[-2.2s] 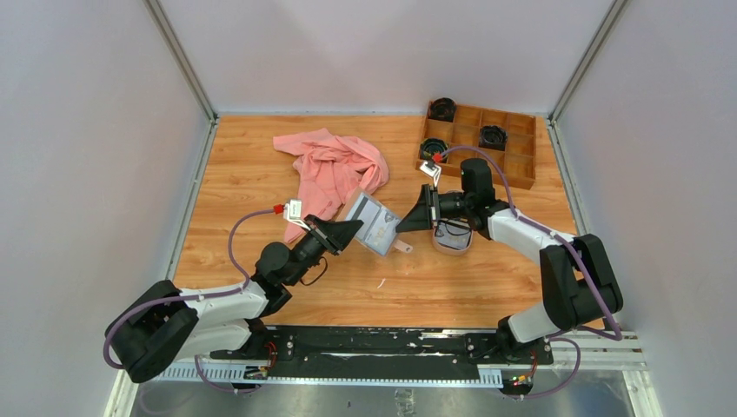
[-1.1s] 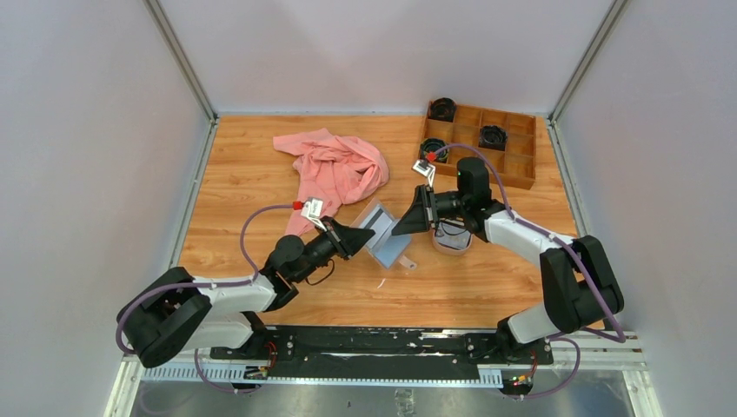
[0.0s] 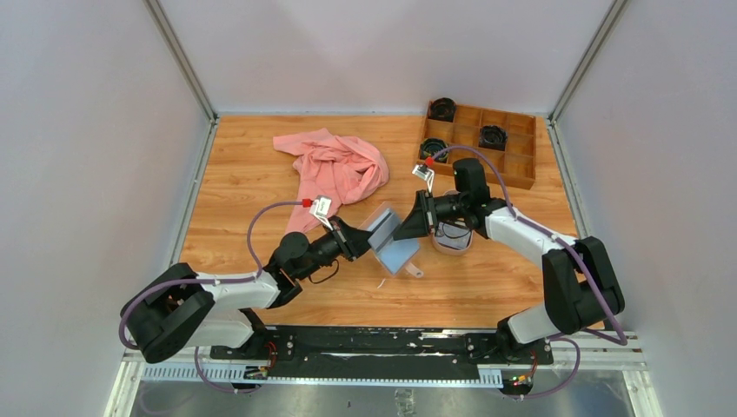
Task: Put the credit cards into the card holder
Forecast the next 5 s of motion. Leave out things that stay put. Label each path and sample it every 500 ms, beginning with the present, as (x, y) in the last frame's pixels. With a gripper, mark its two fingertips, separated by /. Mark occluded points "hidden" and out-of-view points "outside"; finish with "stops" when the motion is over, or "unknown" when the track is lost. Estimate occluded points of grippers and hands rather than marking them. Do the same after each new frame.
blue and pink card holder: (390, 240) (392, 242) (393, 246) (390, 248) (391, 251) (397, 257) (402, 263) (405, 267) (404, 266) (400, 267) (394, 271)
robot's left gripper: (382, 234)/(382, 234) (383, 236)/(384, 236) (382, 238)/(382, 238) (378, 240)/(378, 240) (380, 244)/(380, 244) (381, 249)/(382, 248) (382, 250)/(386, 247) (384, 252)/(389, 250) (385, 258)/(386, 258) (379, 262)/(380, 262) (375, 266)/(375, 266)
robot's right gripper: (393, 236)/(394, 235) (396, 240)/(397, 236) (400, 245)/(401, 241) (398, 251)/(400, 247) (394, 246)/(395, 245) (394, 248)/(396, 248) (394, 250)/(397, 250) (396, 254)/(399, 254) (395, 256)/(398, 255) (403, 242)/(405, 238) (423, 230)/(427, 204)

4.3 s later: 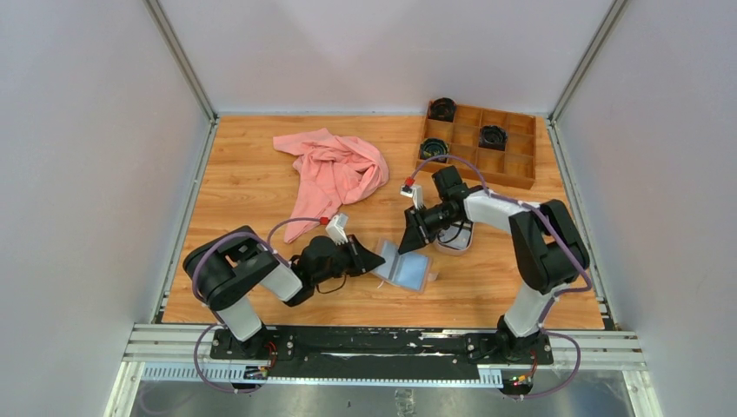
silver credit card: (453, 236) (453, 236) (453, 236) (453, 236) (453, 236) (453, 234) (456, 229) (461, 220) (463, 217) (457, 226) (453, 235)
robot's right gripper: (398, 251)/(401, 249) (419, 236)/(423, 210) (442, 220)/(451, 201) (451, 230)/(458, 211) (450, 234)/(453, 223) (452, 227)/(452, 225) (455, 222)/(456, 221) (459, 215)/(459, 215) (463, 212)/(463, 212) (457, 222)/(457, 222) (451, 228)/(456, 218)

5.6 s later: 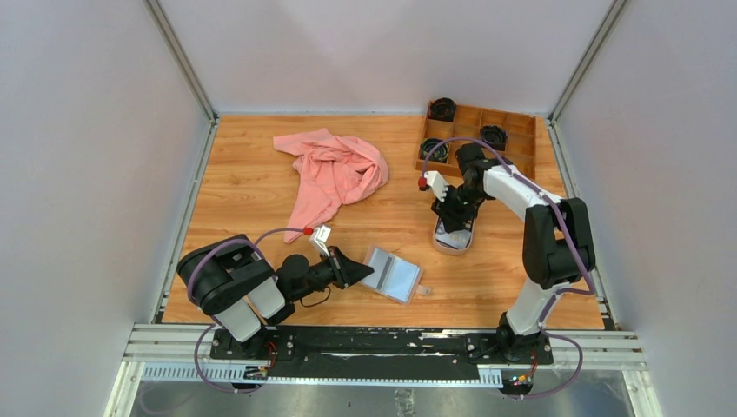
robot's right gripper: (447, 231)/(450, 222) (448, 227)/(449, 224) (450, 225)/(453, 217) (447, 229)/(452, 215) (449, 231)/(455, 215) (451, 228)/(454, 219) (452, 224)/(455, 218) (454, 221)/(455, 219) (456, 221)/(460, 212) (454, 227)/(460, 210) (449, 236)/(455, 216)

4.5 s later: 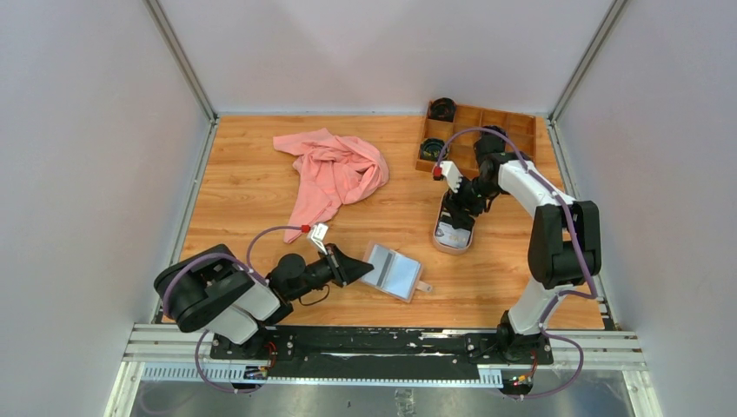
silver credit card: (453, 235) (453, 236) (453, 236) (453, 236) (453, 236) (453, 236) (453, 236) (454, 231) (456, 225) (455, 220) (455, 217)

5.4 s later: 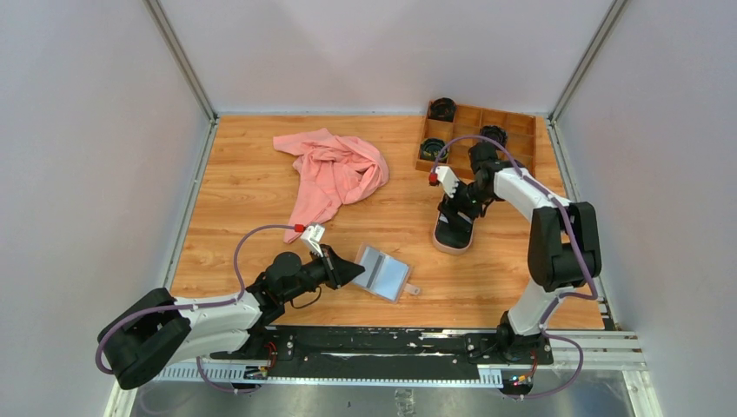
blue and pink card holder: (382, 272) (382, 272) (382, 272) (382, 272) (383, 272) (384, 277) (390, 283) (394, 287) (398, 285) (402, 275) (388, 238)
silver credit card: (455, 214) (455, 214) (456, 212) (459, 203) (459, 198) (448, 211) hidden hidden hidden hidden (409, 227)
robot's left gripper: (363, 266)/(364, 266) (363, 265)/(364, 265) (363, 265)/(364, 265) (363, 265)/(364, 265) (364, 264)/(364, 264) (366, 269)/(366, 269) (371, 271)/(371, 271) (375, 273)/(375, 273) (382, 271)/(382, 270) (382, 263)/(382, 263) (370, 229)/(370, 229)
robot's right gripper: (451, 229)/(458, 212) (452, 224)/(454, 219) (454, 219)/(455, 216) (462, 201)/(462, 201) (463, 190)/(463, 190) (450, 218)/(450, 218) (421, 256)/(421, 256) (417, 271)/(417, 271) (412, 274)/(412, 274) (413, 224)/(413, 224) (413, 231)/(413, 231)

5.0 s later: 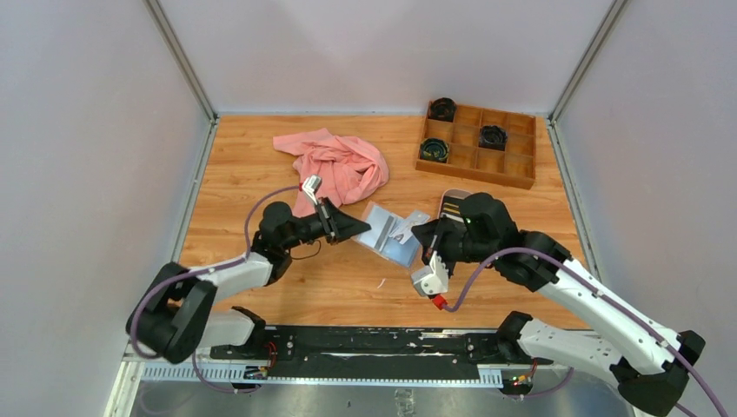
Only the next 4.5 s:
silver credit card: (409, 227) (398, 223) (401, 224) (403, 226) (402, 225) (402, 224) (398, 225) (392, 229) (390, 232) (389, 235)
robot's right gripper: (412, 230)/(412, 230) (399, 225)/(399, 225) (404, 225)/(404, 225) (406, 233)/(406, 233) (406, 231)/(406, 231) (405, 230)/(405, 230) (399, 231)/(399, 231) (396, 236)/(396, 236) stops

